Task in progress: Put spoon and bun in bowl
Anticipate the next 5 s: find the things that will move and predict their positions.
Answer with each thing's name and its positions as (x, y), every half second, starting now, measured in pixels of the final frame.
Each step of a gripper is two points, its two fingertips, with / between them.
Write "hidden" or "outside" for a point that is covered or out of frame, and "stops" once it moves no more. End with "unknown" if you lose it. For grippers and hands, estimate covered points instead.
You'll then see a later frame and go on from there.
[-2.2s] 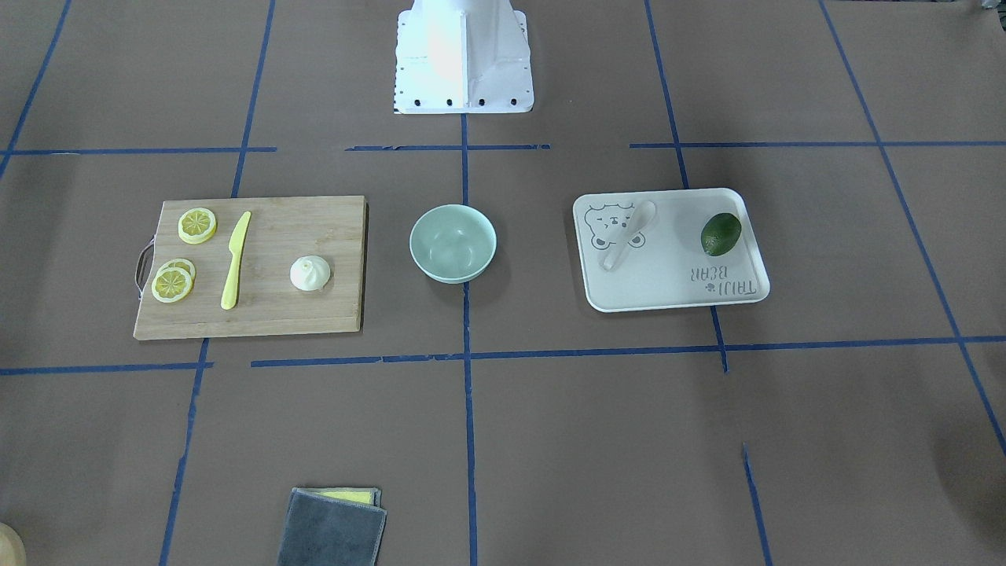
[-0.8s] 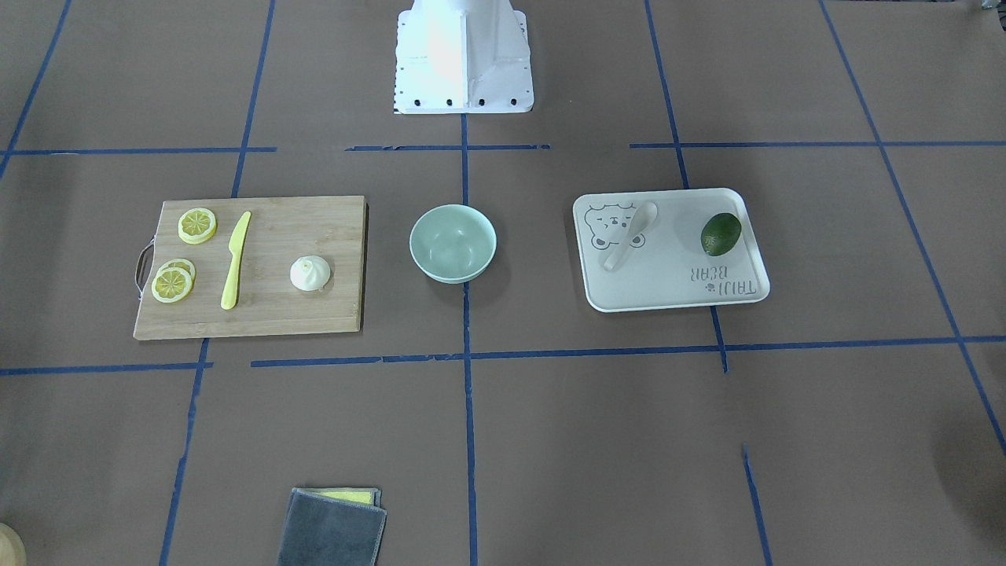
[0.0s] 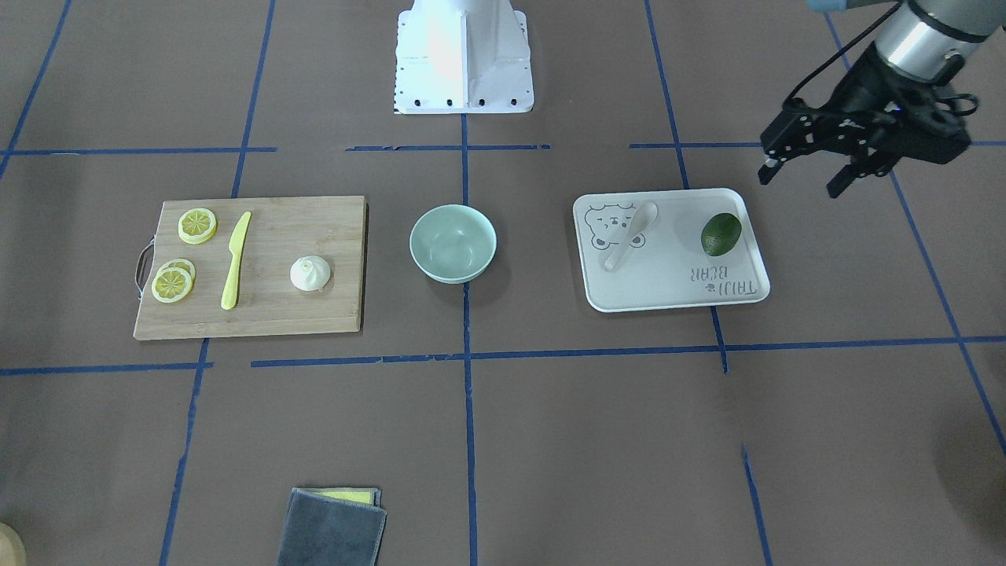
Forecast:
robot's left gripper: (829, 195)/(765, 182) (707, 229)/(653, 224) (673, 240)/(623, 237) (661, 251)/(614, 249) (655, 250)/(609, 248) (650, 247)/(604, 244) (647, 245)/(603, 243) (644, 246)/(604, 244) (626, 246)/(617, 246) stops
robot's right gripper: outside outside outside outside outside outside outside outside outside outside (23, 225)/outside

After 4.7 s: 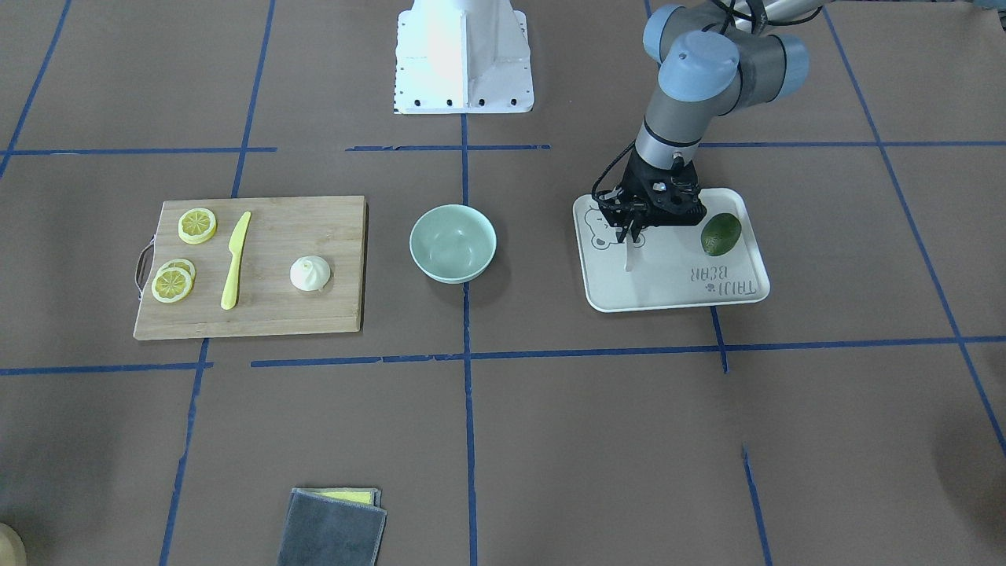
white spoon: (633, 231) (599, 247) (565, 262) (524, 276) (501, 275) (487, 268) (473, 262) (467, 260) stops
white bun: (310, 274) (310, 274) (310, 274) (310, 274) (310, 274) (310, 274) (310, 274) (314, 271) (322, 267) (329, 263) (357, 255)
robot's left gripper: (627, 240)/(618, 240) (611, 240)/(601, 241) (565, 262)/(555, 263) (524, 275)/(514, 277) (490, 275)/(481, 277) (475, 266)/(465, 268) (468, 261)/(459, 262) (465, 258)/(456, 259) (462, 254)/(453, 256) (486, 255)/(444, 261) (550, 253)/(494, 259)
robot's right gripper: outside (87, 225)/(21, 230) (218, 242)/(156, 245) (300, 256)/(240, 258) (318, 267)/(260, 268) (333, 275)/(277, 275) (331, 278)/(290, 278) (317, 279)/(307, 279) (314, 279)/(305, 279) (325, 269)/(319, 270) (369, 256)/(363, 257)

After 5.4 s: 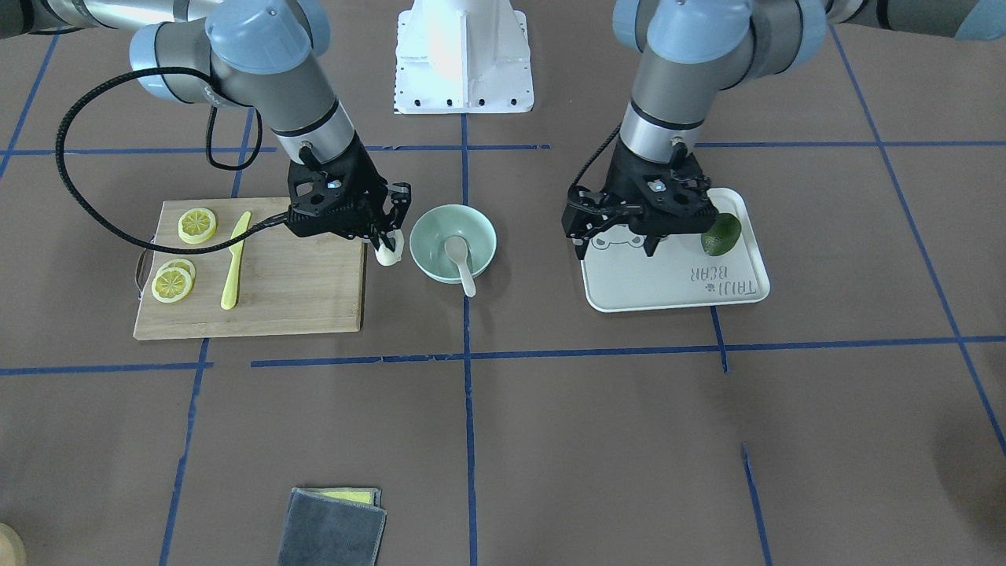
white bun: (388, 247) (405, 244) (422, 241) (440, 237) (439, 250) stops
robot's left gripper: (641, 254)/(579, 257) (807, 281)/(735, 282) (961, 292)/(876, 286) outside/(977, 282) outside/(998, 268) outside outside stops
robot's right gripper: (393, 251)/(387, 252) (449, 242)/(443, 243) (467, 240)/(449, 244) (485, 231)/(429, 242) (487, 230)/(430, 241) (450, 239)/(390, 248) (292, 268)/(224, 279) (114, 269)/(42, 282) outside outside outside

